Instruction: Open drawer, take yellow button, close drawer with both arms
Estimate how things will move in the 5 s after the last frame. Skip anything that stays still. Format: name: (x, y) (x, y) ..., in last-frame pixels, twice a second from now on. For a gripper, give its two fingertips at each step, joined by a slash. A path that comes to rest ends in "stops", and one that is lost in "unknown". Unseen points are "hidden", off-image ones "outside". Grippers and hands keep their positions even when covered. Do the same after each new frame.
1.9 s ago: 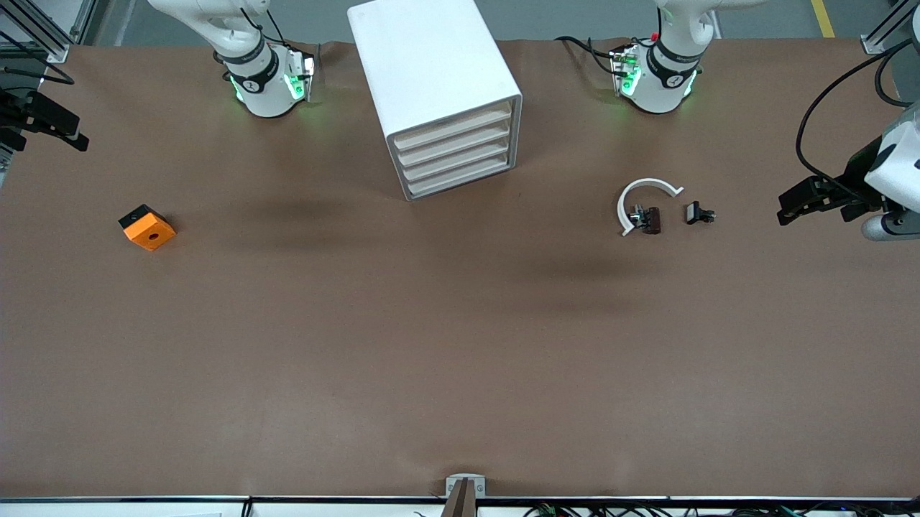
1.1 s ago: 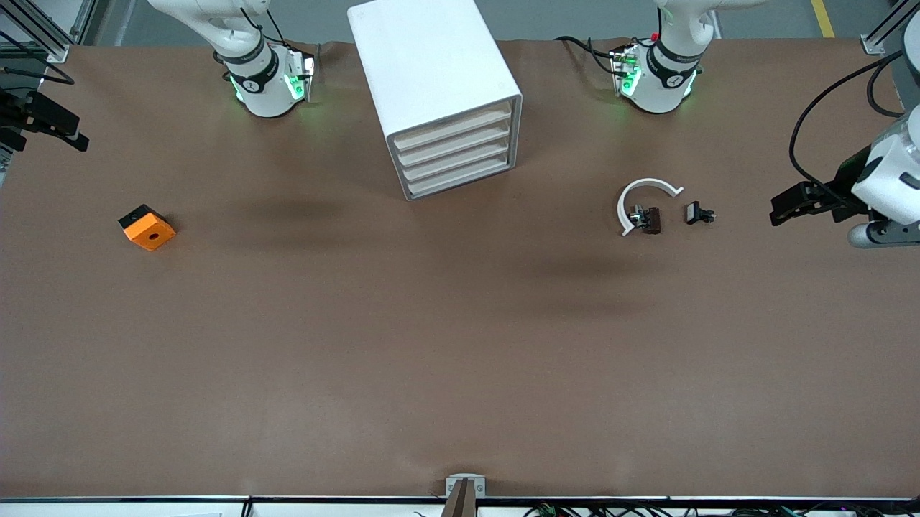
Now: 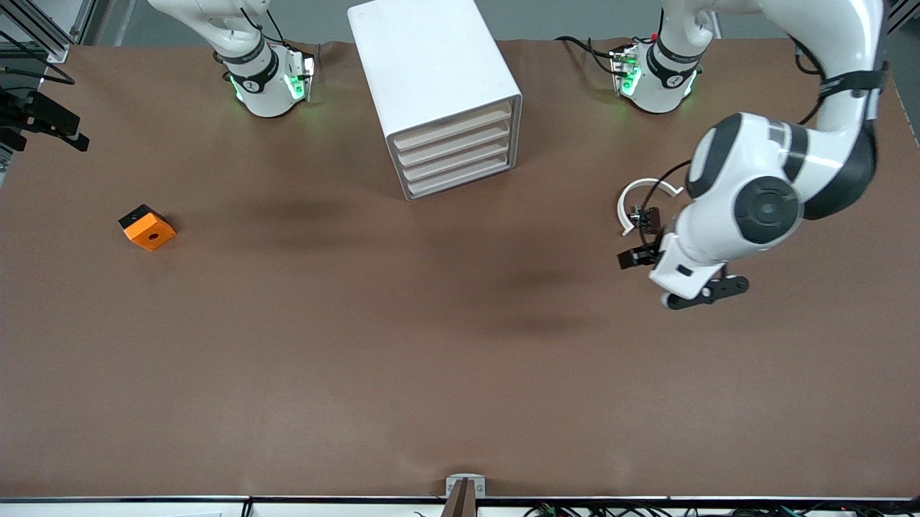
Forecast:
robot's left gripper: (631, 262)/(676, 250) (560, 221)/(598, 196) (531, 199)/(559, 164) (535, 190)/(550, 160) (520, 169)/(527, 150) (508, 151)/(512, 137) (496, 136)/(499, 122) (490, 116)/(492, 102) (490, 99)/(490, 93) (491, 98)/(491, 96) (491, 102)/(491, 101)
robot's right gripper: (27, 146)/(85, 146) (26, 146)/(85, 146) (26, 146)/(84, 146) (24, 146)/(83, 146) (24, 146)/(83, 146) (25, 146)/(84, 146) (25, 146)/(85, 146) (25, 146)/(85, 146) (19, 144)/(79, 144) (34, 160)/(91, 160) (47, 195)/(102, 196)

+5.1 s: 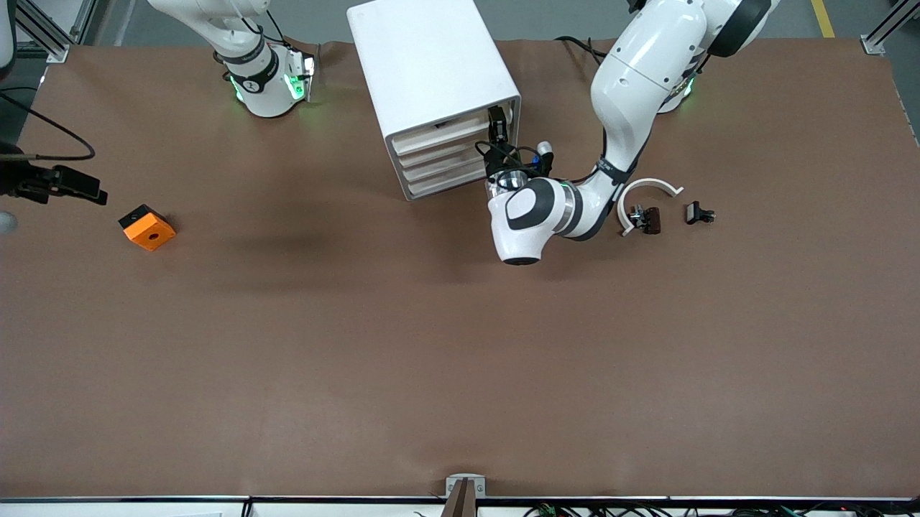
white top drawer: (436, 76) (448, 112) (456, 131) (456, 132) (458, 136) (461, 143) stops
yellow push button with dark body: hidden (455, 136) (470, 157) (470, 158) (471, 162) (474, 169) (476, 176) stops
robot's left gripper: (491, 104)/(491, 102) (502, 128)/(503, 127) (516, 149)/(517, 147) (516, 150)/(517, 148) (517, 178)/(524, 158) (514, 198)/(536, 167) (517, 206)/(540, 173) (508, 195)/(524, 162) (516, 194)/(531, 160) (534, 210)/(560, 176) (539, 239)/(573, 210)
robot's right gripper: (49, 198)/(103, 199) (49, 209)/(102, 212) (53, 208)/(105, 215) (128, 198)/(177, 215) (243, 155)/(289, 178) (319, 117)/(362, 144) (391, 118)/(431, 144) (416, 133)/(455, 159) (447, 149)/(483, 174) (452, 162)/(486, 188) (453, 170)/(486, 197)

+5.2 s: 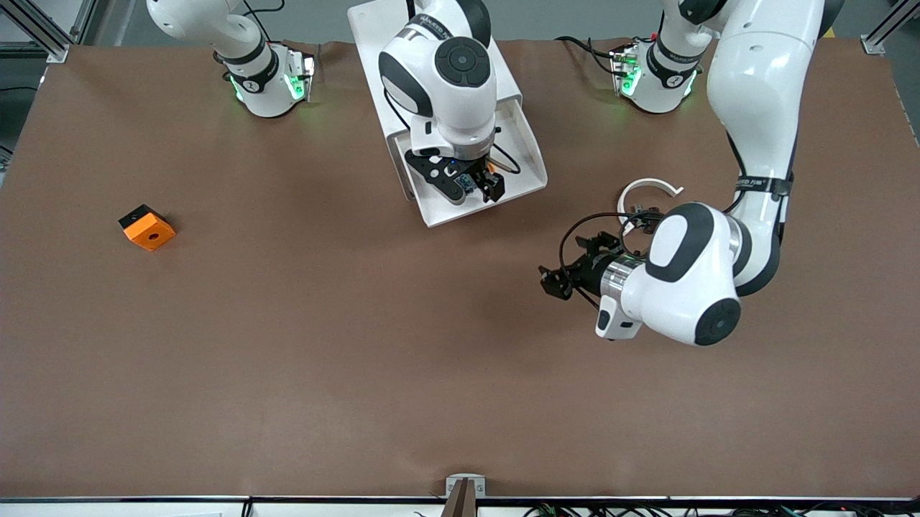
white top drawer: (461, 149) (461, 149) (461, 149) (461, 149) (461, 149) (461, 149) (461, 149) (454, 132) (446, 110) (439, 85) (435, 73)
yellow push button with dark body: (474, 177) (474, 177) (476, 177) (477, 178) (458, 179) (364, 210) (249, 257) (199, 290) (175, 315) (175, 327) (164, 334)
robot's left gripper: (541, 268)/(575, 241) (533, 305)/(568, 282) (530, 312)/(568, 293) (524, 299)/(564, 282) (520, 290)/(560, 274) (502, 255)/(541, 241) (483, 218)/(523, 207) (466, 198)/(505, 187) (453, 182)/(492, 171) (444, 168)/(483, 156) (438, 158)/(475, 145)
robot's right gripper: (454, 170)/(486, 197) (456, 170)/(489, 196) (464, 177)/(483, 192) (466, 178)/(480, 189) (445, 181)/(461, 193) (348, 219)/(367, 229) (235, 267)/(256, 274) (173, 301)/(192, 305) (165, 324)/(183, 327) (166, 335)/(183, 339) (151, 340)/(168, 343)

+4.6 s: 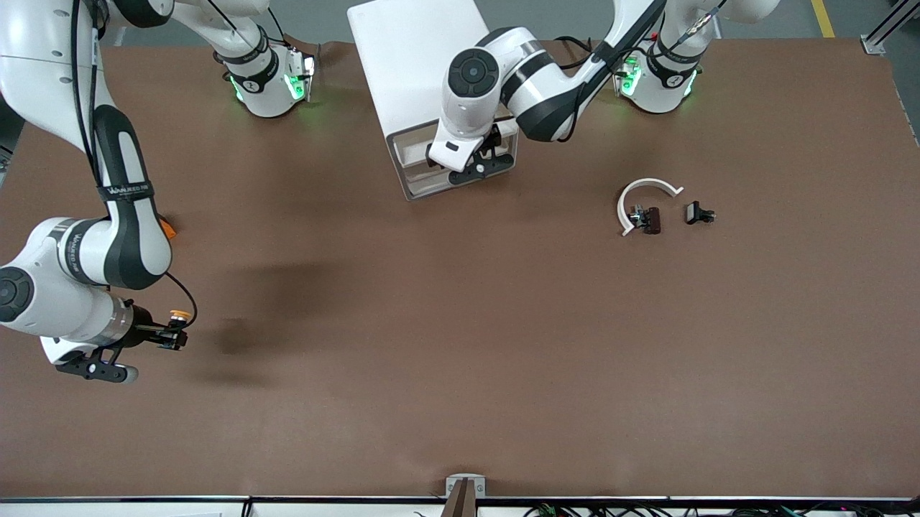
robot's left gripper: (442, 163)/(480, 151) (437, 156)/(474, 143) (433, 151)/(469, 136) (432, 152)/(468, 137) (448, 189)/(485, 172) (507, 243)/(548, 231) (593, 248)/(638, 244) (676, 227)/(725, 224) (721, 211)/(772, 209) (750, 213)/(804, 210) (762, 220)/(817, 217)
robot's right gripper: (164, 337)/(181, 341) (149, 342)/(166, 344) (160, 346)/(177, 347) (169, 349)/(185, 351) (169, 352)/(186, 354) (147, 352)/(184, 355) (109, 317)/(151, 319) (68, 268)/(113, 271) (29, 231)/(80, 234) (35, 230)/(84, 232) (41, 231)/(93, 232)

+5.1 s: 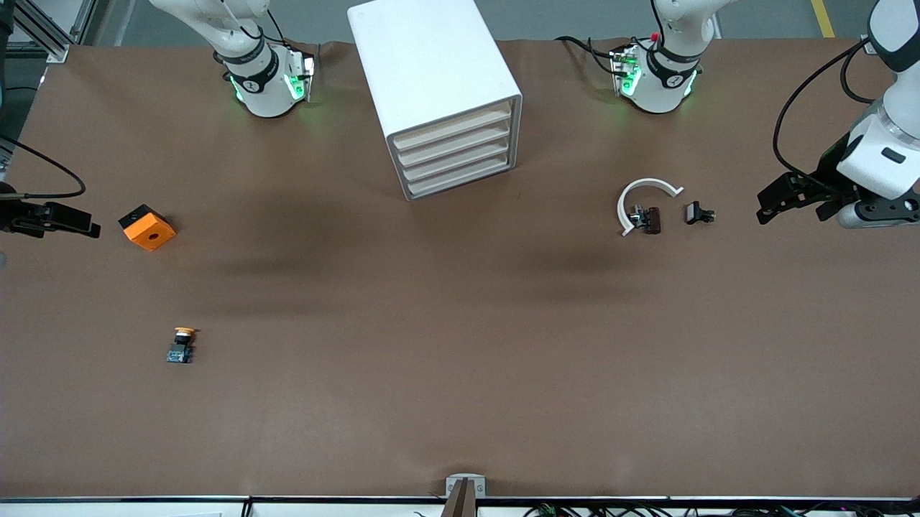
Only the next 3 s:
robot's left gripper: (761, 220)/(816, 217) (753, 221)/(807, 220) (750, 222)/(804, 221) (751, 223)/(804, 221) (765, 213)/(820, 211) (779, 197)/(837, 195) (780, 197)/(838, 196)
robot's right gripper: (44, 232)/(96, 232) (46, 224)/(98, 223) (38, 226)/(93, 225) (9, 220)/(68, 219) outside/(58, 191) (4, 156)/(62, 155) (10, 150)/(71, 148)

